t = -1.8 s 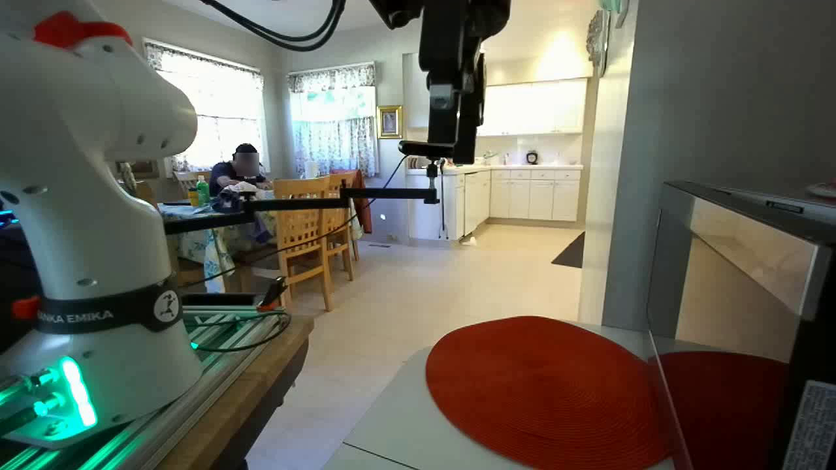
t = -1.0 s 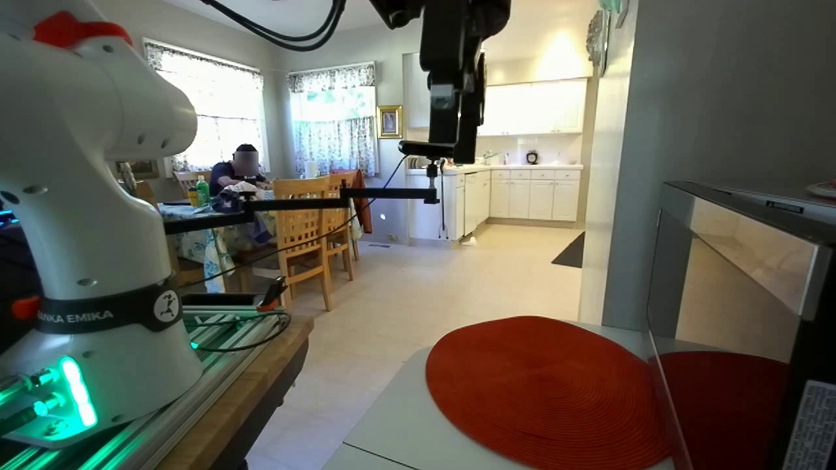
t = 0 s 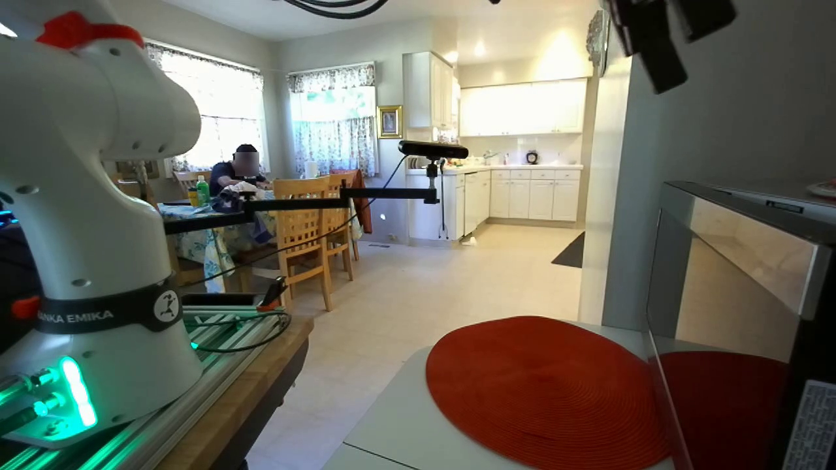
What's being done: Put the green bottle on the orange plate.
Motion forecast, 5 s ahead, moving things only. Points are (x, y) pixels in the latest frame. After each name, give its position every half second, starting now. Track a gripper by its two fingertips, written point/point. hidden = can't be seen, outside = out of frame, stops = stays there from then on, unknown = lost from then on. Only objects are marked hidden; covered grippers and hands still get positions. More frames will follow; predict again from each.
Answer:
gripper: (718, 27)/(676, 85) outside outside outside outside outside outside outside outside outside outside

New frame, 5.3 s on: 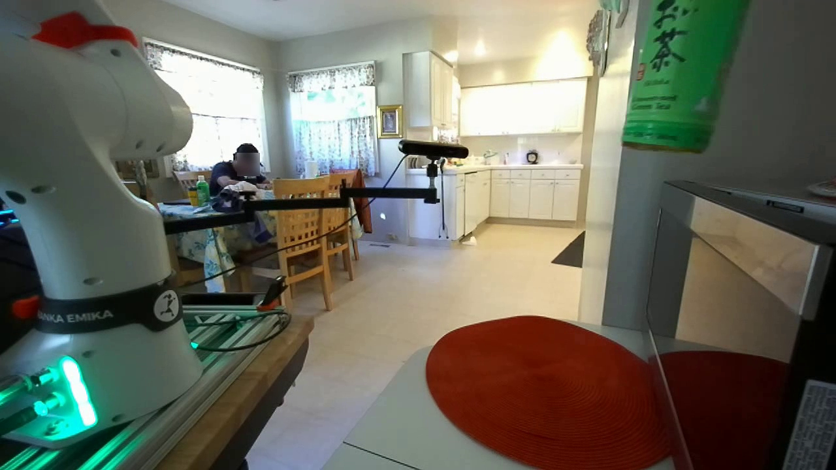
green tea bottle: (688, 37) (600, 114) (563, 164) (538, 204) (551, 205) (541, 234) (533, 264) (530, 290) (532, 313) (538, 323) (537, 324)
gripper: outside (632, 8)/(627, 19) (584, 77)/(579, 82) (551, 128)/(545, 129) (558, 126)/(550, 128) (551, 160)/(542, 161) (543, 194)/(536, 193) (540, 225)/(534, 222) (545, 246)/(540, 242) (551, 256)/(548, 251) (548, 265)/(543, 255)

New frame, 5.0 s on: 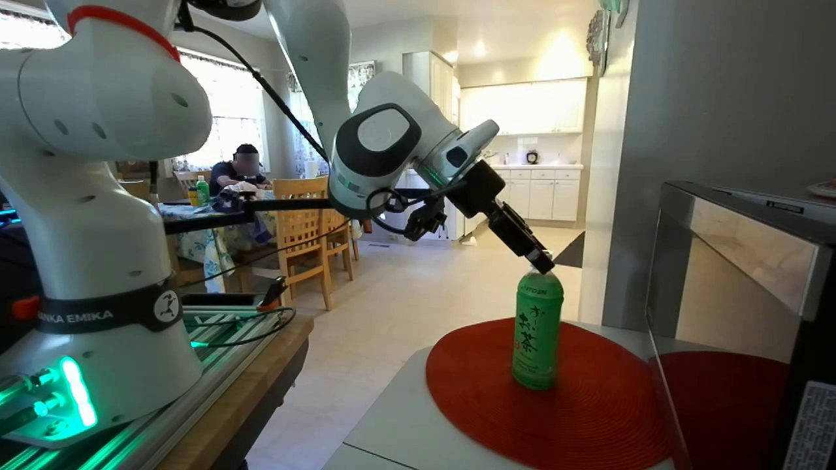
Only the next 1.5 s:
gripper: (548, 265)/(543, 255) (565, 247)/(551, 241) (585, 197)/(564, 203) (572, 162)/(555, 174)

